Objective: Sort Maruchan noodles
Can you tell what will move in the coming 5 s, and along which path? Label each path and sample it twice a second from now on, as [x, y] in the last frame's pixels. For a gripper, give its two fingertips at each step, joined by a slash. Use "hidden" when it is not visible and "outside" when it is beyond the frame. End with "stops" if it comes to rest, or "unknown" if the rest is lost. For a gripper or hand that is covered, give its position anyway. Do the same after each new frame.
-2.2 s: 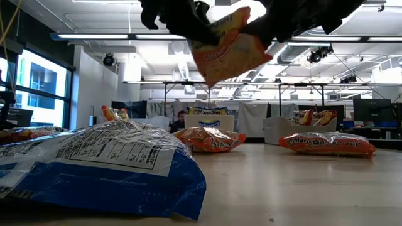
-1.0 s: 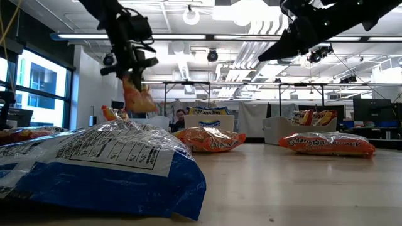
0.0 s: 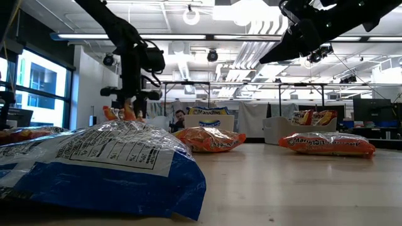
orange ramen packet: [132, 119] [132, 120] [133, 120] [132, 120] [125, 118] [122, 122] [120, 122] stops
orange ramen packet: [117, 123] [117, 123] [117, 123] [116, 123] [110, 123] [105, 123] stops
clear plastic bin: [136, 129] [136, 129] [136, 129] [135, 129] [130, 129] [124, 129] stops
robot's left gripper: [131, 117]/[135, 118] [129, 116]/[138, 118] [133, 116]/[142, 117] [138, 117]/[139, 117] [126, 114]/[127, 114] [120, 116]/[127, 117] [114, 111]/[122, 114] [110, 107]/[117, 111] [125, 80]/[131, 83] [168, 91]/[171, 86] [152, 103]/[150, 94]

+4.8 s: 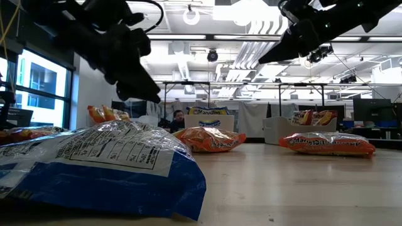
blue ramen packet: [94, 169] [94, 169] [94, 169] [94, 168] [93, 159] [146, 127] [205, 100] [215, 77] [218, 65] [226, 53] [234, 41]
robot's left gripper: [160, 99]/[159, 92] [143, 102]/[139, 91] [125, 102]/[116, 79] [112, 141]/[89, 119] [98, 167]/[83, 159] [122, 126]/[122, 126] [201, 56]/[201, 56] [211, 49]/[211, 49] [214, 36]/[214, 35] [216, 30]/[216, 30] [206, 25]/[206, 17]
robot's right gripper: [259, 62]/[259, 62] [252, 68]/[252, 68] [251, 65]/[251, 65] [251, 65]/[251, 65] [251, 65]/[251, 65] [249, 59]/[249, 61] [241, 66]/[243, 71] [232, 39]/[240, 45] [221, 52]/[233, 53] [214, 58]/[220, 58] [224, 52]/[225, 52]

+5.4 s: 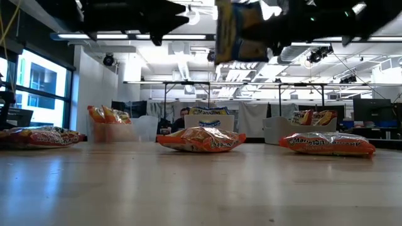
blue ramen packet: [241, 31] [245, 16] [245, 16] [241, 21] [221, 46] [201, 71] [200, 104] [201, 113] [204, 119] [207, 122] [209, 124]
robot's left gripper: [188, 18]/[185, 9] [215, 14]/outside [241, 12]/outside [240, 12]/[240, 6] [217, 25]/[217, 23] [200, 67]/[200, 66] [199, 108]/[198, 108] [200, 112]/[200, 112] [206, 110]/[205, 111] [211, 108]/[211, 109] [213, 101]/[214, 103]
robot's right gripper: [240, 36]/[240, 36] [246, 13]/[246, 13] [246, 14]/[246, 14] [246, 13]/[246, 14] [246, 34]/[247, 41] [252, 55]/[252, 56] [252, 56]/[252, 56] [252, 56]/[252, 56] [253, 59]/[253, 59] [255, 69]/[257, 70] [255, 69]/[257, 70]

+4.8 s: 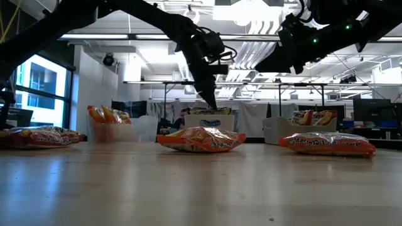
orange ramen packet: [202, 139] [202, 139] [202, 139] [202, 139] [204, 139] [215, 140] [216, 138] [180, 103] [145, 87] [131, 102] [130, 114]
robot's left gripper: [214, 106]/[214, 108] [219, 84]/[220, 83] [221, 76]/[221, 76] [196, 83]/[196, 82] [182, 111]/[185, 106] [192, 149]/[200, 139] [206, 141]/[206, 140] [186, 92]/[186, 92] [145, 72]/[145, 72] [133, 92]/[133, 92] [133, 108]/[133, 108]
robot's right gripper: [255, 69]/[257, 70] [256, 70]/[258, 71] [253, 71]/[254, 71] [248, 69]/[248, 69] [245, 72]/[245, 72] stops

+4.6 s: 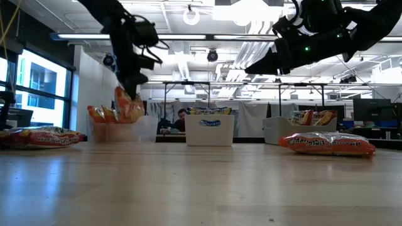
orange ramen packet: [129, 106] [131, 116] [131, 118] [131, 121] stops
robot's left gripper: [134, 97]/[134, 97] [133, 107]/[133, 107] [135, 105]/[135, 105] [131, 113]/[131, 113] [131, 110]/[133, 114] [138, 92]/[142, 95] [158, 70]/[161, 66] [158, 61]/[159, 56] [158, 61]/[159, 56] [159, 56]/[160, 51] [159, 54]/[160, 49]
robot's right gripper: [245, 72]/[245, 72] [245, 72]/[245, 72] [245, 72]/[245, 72] [244, 70]/[244, 70] [244, 70]/[244, 70] [244, 70]/[244, 70] [257, 79]/[257, 79] outside outside outside outside

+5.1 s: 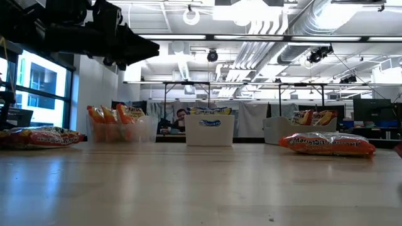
red and yellow ramen packet: [401, 150] [382, 136] [362, 122] [342, 109] [259, 66] [242, 16] [237, 1] [233, 13] [229, 54] [230, 92] [236, 102]
robot's left gripper: [159, 52]/[160, 47] [160, 46]/[160, 40] [160, 45]/[160, 39] [160, 46]/[159, 40] [167, 56]/[164, 49] [201, 58]/[195, 47] [228, 19]/[215, 4] [221, 11]/[214, 5] [213, 43]/[213, 42] [222, 84]/[222, 84] [227, 86]/[227, 86]
robot's right gripper: outside outside outside [343, 83]/[343, 83] [260, 46]/[260, 46] outside outside outside [271, 52]/[270, 67] [258, 29]/[260, 45] [242, 74]/[242, 84]

